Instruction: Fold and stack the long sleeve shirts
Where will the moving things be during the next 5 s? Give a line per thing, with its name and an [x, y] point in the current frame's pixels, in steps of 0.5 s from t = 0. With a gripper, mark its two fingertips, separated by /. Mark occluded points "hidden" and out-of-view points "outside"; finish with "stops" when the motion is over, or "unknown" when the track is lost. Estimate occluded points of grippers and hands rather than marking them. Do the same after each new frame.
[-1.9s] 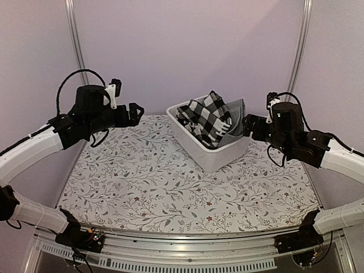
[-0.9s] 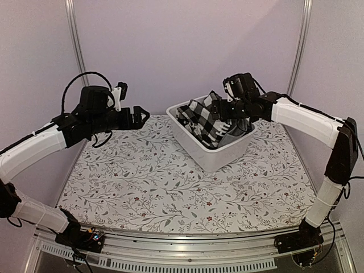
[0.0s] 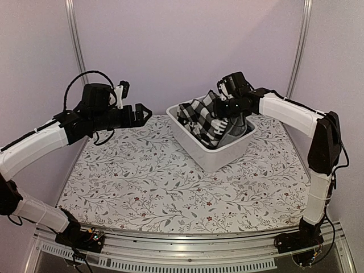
black and white checked shirt: [204, 121] [197, 115] [188, 109] [181, 120] [159, 136] [159, 129] [190, 123] [191, 129] [193, 135] [178, 132] [149, 119]
grey button shirt: [231, 124] [229, 122] [221, 111] [213, 114] [200, 121] [199, 129] [210, 145] [210, 145] [211, 145] [208, 143] [201, 140]
robot's left gripper: [131, 116]/[151, 113] [129, 110]/[149, 106] [116, 100]/[137, 95] [93, 87]/[115, 79] [97, 89]/[120, 83] [93, 82]/[116, 76] [121, 102]/[141, 101] [171, 124]/[192, 128] [181, 116]/[190, 118] [163, 99]/[163, 99] [131, 80]/[132, 80]
robot's right gripper: [215, 111]/[216, 111] [207, 101]/[208, 101] [193, 65]/[193, 65] [168, 63]/[168, 62] [160, 122]/[161, 122] [135, 101]/[136, 101] [199, 85]/[200, 85] [190, 92]/[190, 92] [186, 92]/[192, 93] [193, 96]/[212, 99] [206, 100]/[224, 104]

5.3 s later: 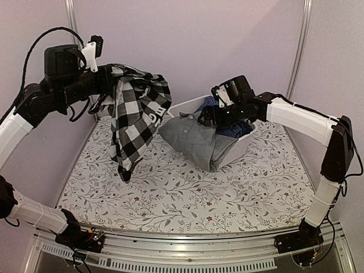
black and white checked shirt: [135, 111] [139, 139] [145, 172] [147, 180] [148, 181] [148, 181] [148, 181] [148, 181] [148, 181] [148, 181] [156, 183]
grey button shirt: [196, 140] [199, 134] [202, 126] [205, 127] [215, 124] [228, 118] [253, 113] [264, 112] [270, 111] stops
blue plaid shirt: [224, 122] [225, 121] [228, 121] [229, 121] [235, 116] [243, 111] [267, 108] [280, 109] [290, 111] stops
white plastic bin: [210, 134] [210, 134] [210, 134] [211, 134] [219, 131] [230, 126] [255, 122] [268, 122] [276, 122] stops
robot's left gripper: [117, 74]/[118, 74] [120, 98]/[121, 98] [135, 142]/[135, 142] [124, 142]/[146, 141] [113, 133]/[136, 128] [114, 137]/[137, 133] [121, 146]/[143, 143] [128, 150]/[149, 148] [132, 152]/[152, 151] [145, 170]/[162, 173] [168, 175]/[168, 175]
robot's right gripper: [199, 120]/[217, 121] [215, 118]/[215, 118] [215, 117]/[230, 116] [181, 111]/[202, 108] [155, 131]/[173, 128] [179, 117]/[198, 116] [209, 113]/[227, 115] [230, 112]/[248, 115] [225, 109]/[244, 111] [193, 137]/[213, 134] [204, 153]/[219, 151]

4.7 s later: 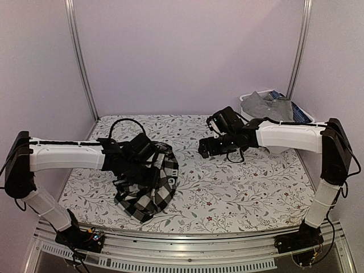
black and white checked shirt: [148, 181] [163, 180] [182, 164] [182, 164] [182, 164] [179, 153] [170, 153] [169, 162] [172, 168] [169, 169] [162, 179]
robot's left gripper: [150, 180]/[160, 183] [181, 152]/[181, 152] [168, 129]/[180, 128] [168, 155]/[181, 157] [170, 162]/[174, 163] [135, 147]/[135, 147] [105, 155]/[105, 155] [114, 147]/[123, 145] [145, 158]/[158, 157] [154, 164]/[156, 164] [142, 179]/[142, 179]
robot's right gripper: [199, 151]/[219, 147] [207, 156]/[222, 154] [206, 159]/[224, 157] [196, 176]/[210, 174] [200, 181]/[207, 180] [213, 150]/[213, 150] [222, 126]/[222, 126] [235, 175]/[244, 173] [199, 159]/[218, 156] [163, 176]/[181, 171] [175, 179]/[181, 177]

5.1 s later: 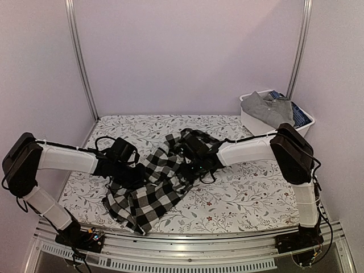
black and white checked shirt: [159, 182] [172, 181] [172, 179] [170, 174] [165, 164] [164, 165] [164, 165] [164, 165] [164, 165] [165, 165] [173, 168]
robot's left gripper: [149, 183]/[149, 183] [163, 161]/[163, 161] [146, 150]/[146, 150] [115, 125]/[115, 125] [94, 102]/[94, 102] [91, 105]/[98, 102] [117, 125]/[129, 121] [142, 172]/[155, 171] [151, 190]/[162, 190] [162, 195]/[162, 195] [200, 189]/[203, 190]
robot's right gripper: [184, 173]/[191, 171] [185, 169]/[201, 164] [189, 177]/[197, 174] [203, 168]/[203, 168] [252, 135]/[253, 135] [262, 124]/[265, 124] [237, 137]/[251, 137] [219, 126]/[224, 126] [222, 143]/[226, 143] [228, 150]/[231, 150] [234, 143]/[238, 143]

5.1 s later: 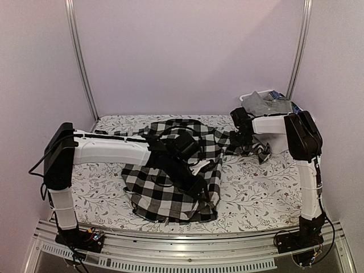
black and white checked shirt: [176, 169] [178, 171] [178, 171] [182, 163] [185, 158] [185, 158] [185, 158] [184, 158] stops
robot's left gripper: [200, 196]/[208, 200] [175, 159]/[185, 158] [156, 163]/[165, 160] [165, 150]/[173, 147] [153, 144]/[163, 141] [132, 176]/[139, 174] [135, 177]/[140, 175] [139, 177]/[140, 177] [128, 177]/[128, 177] [119, 183]/[127, 180] [144, 168]/[150, 165]
robot's right gripper: [236, 142]/[239, 142] [217, 137]/[224, 136] [203, 179]/[211, 177] [214, 167]/[222, 167] [208, 160]/[217, 158] [202, 160]/[212, 157] [205, 164]/[215, 161] [206, 164]/[216, 161] [205, 163]/[215, 160] [208, 170]/[219, 166] [213, 180]/[223, 178]

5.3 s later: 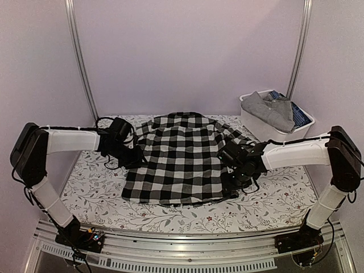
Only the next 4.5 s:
black and white checked shirt: [181, 159] [181, 159] [181, 159] [181, 159] [179, 163] [173, 170] [172, 170] stops
robot's left gripper: [141, 166]/[147, 164] [123, 173]/[131, 170] [121, 192]/[129, 188] [132, 194]/[133, 193] [125, 199]/[125, 199] [115, 210]/[116, 209] [116, 179]/[127, 174] [142, 173]/[153, 170] [143, 177]/[154, 174] [147, 168]/[157, 165]
robot's right gripper: [223, 188]/[234, 185] [227, 197]/[236, 196] [231, 194]/[238, 193] [234, 192]/[243, 192] [235, 197]/[235, 197] [228, 219]/[230, 218] [224, 207]/[234, 205] [225, 211]/[226, 211] [231, 184]/[244, 185] [264, 143]/[277, 150]

